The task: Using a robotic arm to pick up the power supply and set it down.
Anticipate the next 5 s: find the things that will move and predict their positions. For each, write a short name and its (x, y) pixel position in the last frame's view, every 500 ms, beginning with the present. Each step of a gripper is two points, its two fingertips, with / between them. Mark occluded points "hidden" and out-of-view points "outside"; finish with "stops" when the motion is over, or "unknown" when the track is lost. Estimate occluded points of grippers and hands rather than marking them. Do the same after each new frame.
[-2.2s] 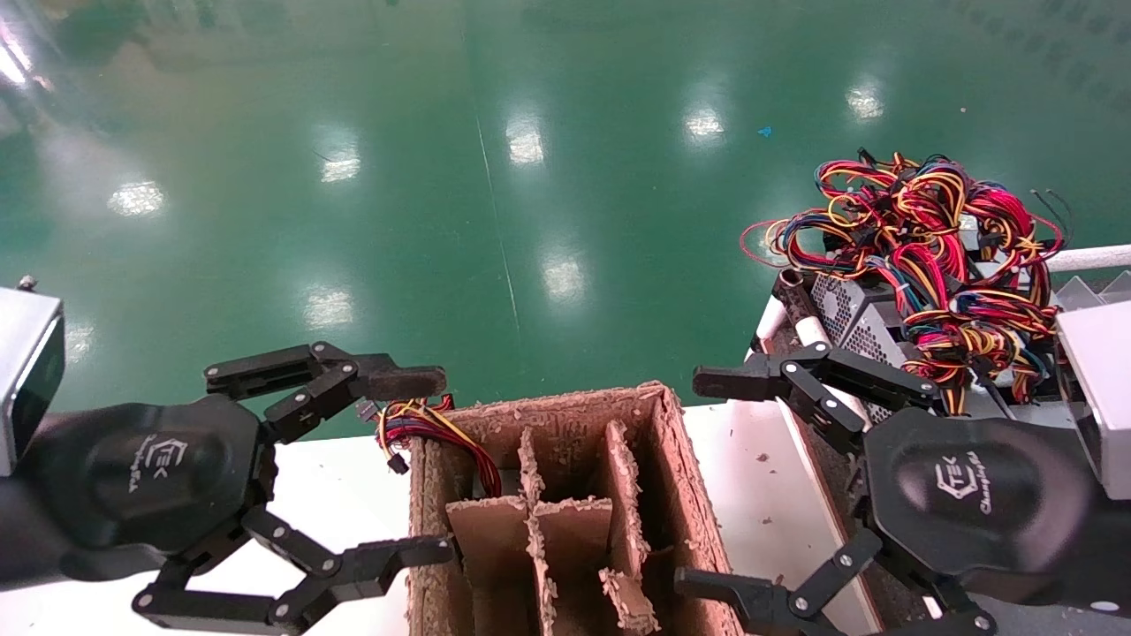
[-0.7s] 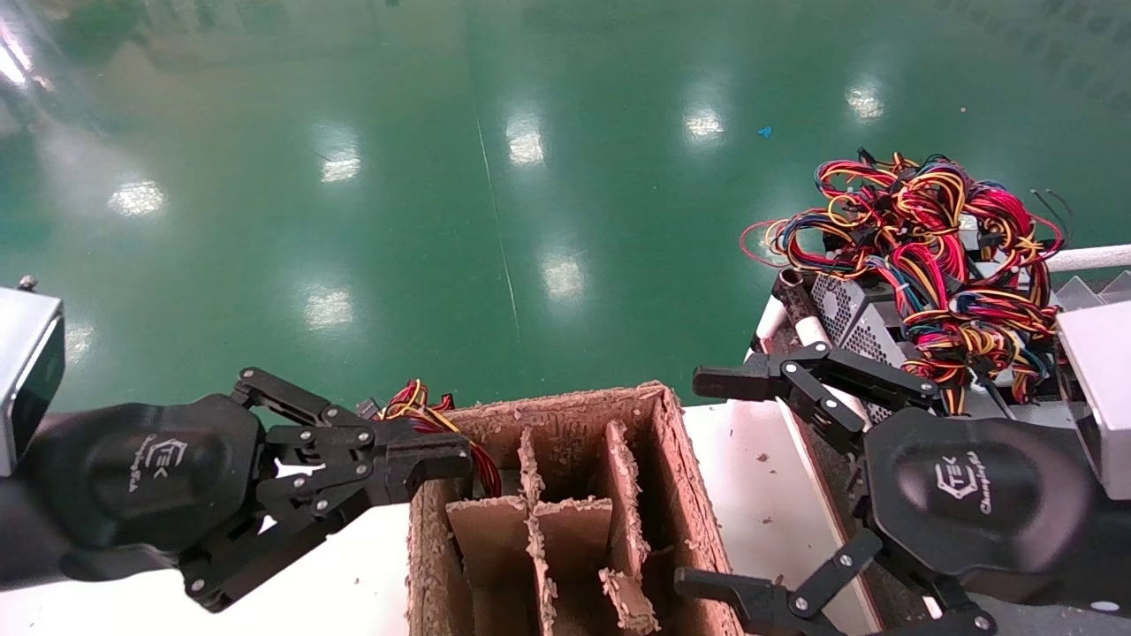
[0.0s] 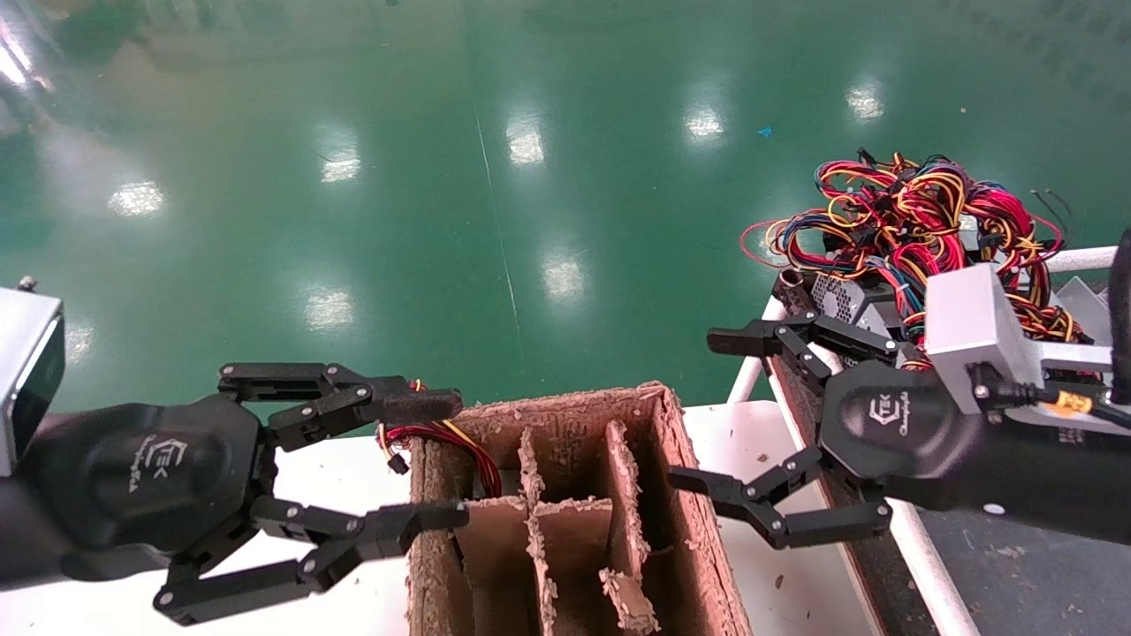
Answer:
grey power supply with coloured cables: (484, 502) (484, 502) (484, 502) (484, 502) (484, 502) (484, 502) (486, 501) (492, 472) (499, 433) (604, 322) (733, 193)
cardboard box with dividers: (567, 541) (567, 541) (567, 541) (567, 541) (567, 541) (567, 541) (569, 541) (563, 534) (553, 525) stops
robot's left gripper: (469, 495)/(465, 422) (454, 540)/(447, 389) (439, 565)/(434, 373) stops
robot's right gripper: (684, 480)/(709, 378) (616, 473)/(645, 382) (540, 476)/(571, 394) (444, 481)/(479, 405) (402, 487)/(440, 415) (389, 480)/(424, 421) (400, 455)/(420, 423) (413, 410)/(420, 399) (448, 325)/(453, 317) (540, 202)/(546, 194) (711, 18)/(718, 8)

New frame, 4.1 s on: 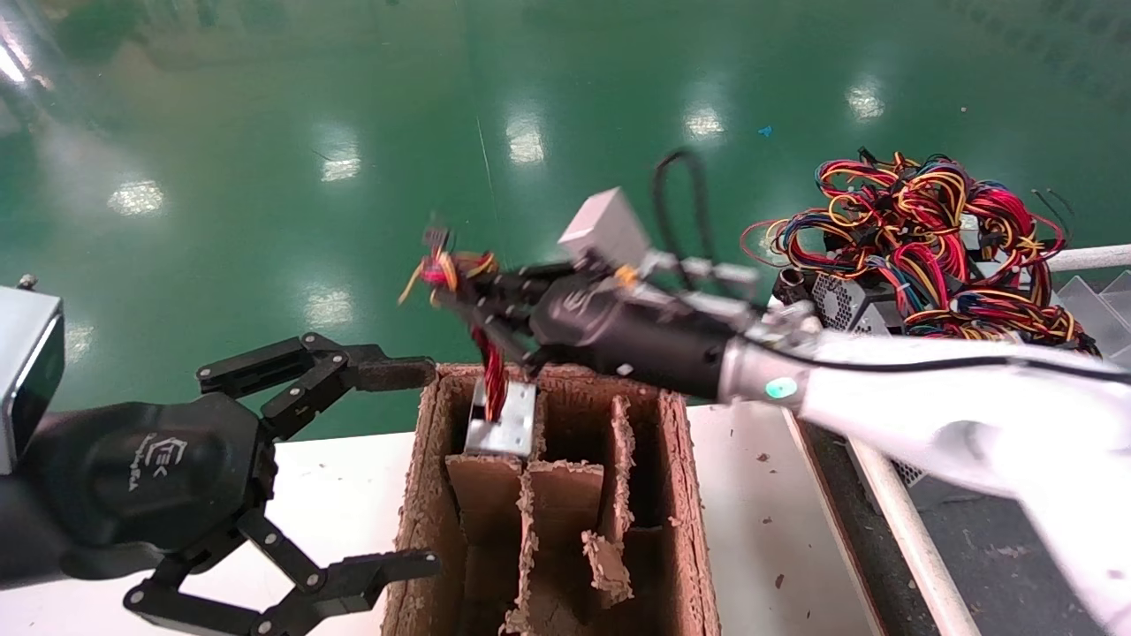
grey power supply with coloured cables: (500, 426) (630, 296) (759, 167) (895, 95) (1056, 254) hidden hidden (1102, 447) (1078, 469) (1071, 472) (1094, 496)
robot's right gripper: (462, 304)/(467, 296) (568, 172)/(575, 163) outside outside outside outside outside outside outside outside outside

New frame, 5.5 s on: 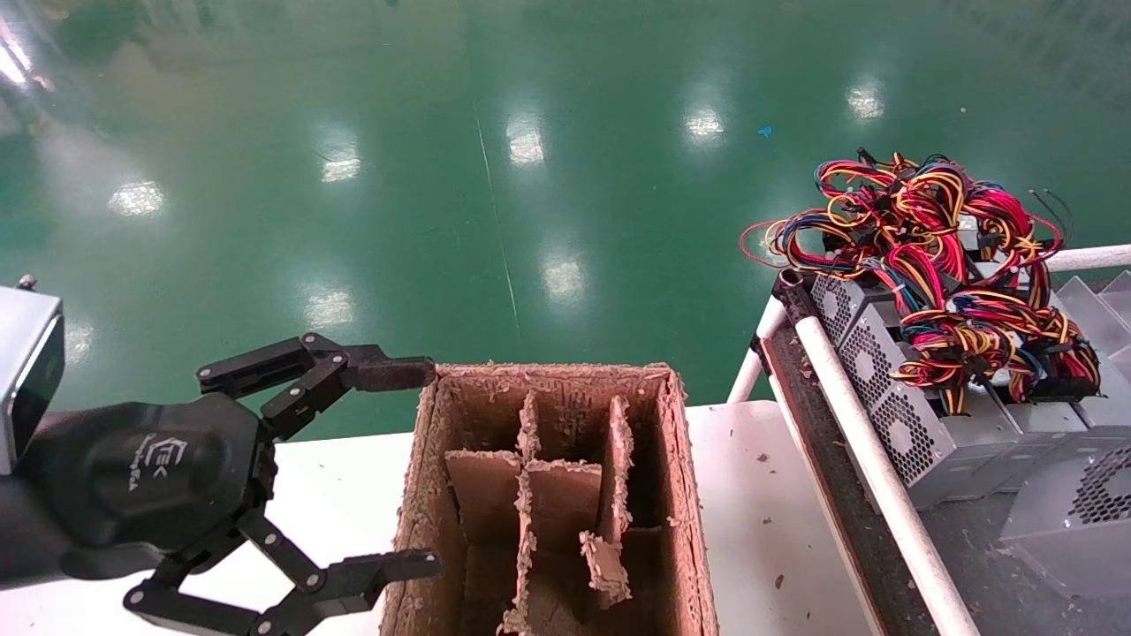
grey power supply with coloured cables: (1085, 512) (1064, 512) (1039, 502) (1027, 493) stops
robot's right gripper: outside outside outside (1111, 336)/(1122, 326) (1129, 321)/outside (1020, 327)/(1065, 261) (886, 389)/(919, 288) (792, 467)/(808, 342) (731, 555)/(736, 406) (712, 596)/(715, 436) (715, 590)/(717, 432)

